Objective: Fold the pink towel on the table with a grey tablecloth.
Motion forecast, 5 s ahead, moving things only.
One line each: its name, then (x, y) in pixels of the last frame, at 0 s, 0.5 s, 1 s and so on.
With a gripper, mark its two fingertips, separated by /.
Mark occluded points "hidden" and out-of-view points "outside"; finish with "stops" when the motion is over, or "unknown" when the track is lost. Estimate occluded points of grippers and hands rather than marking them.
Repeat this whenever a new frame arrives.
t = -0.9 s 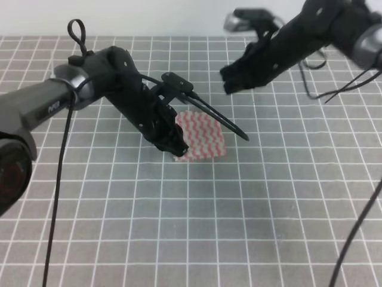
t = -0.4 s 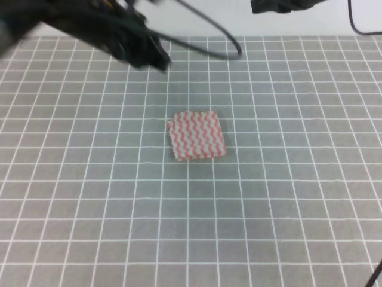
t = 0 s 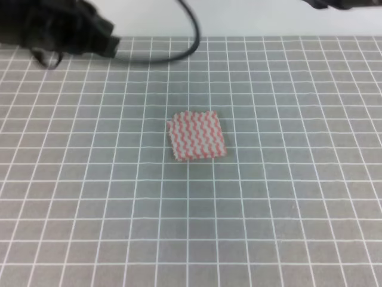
left gripper: (112, 57)/(118, 42) (42, 175)/(45, 157) outside outside outside outside outside outside outside outside outside

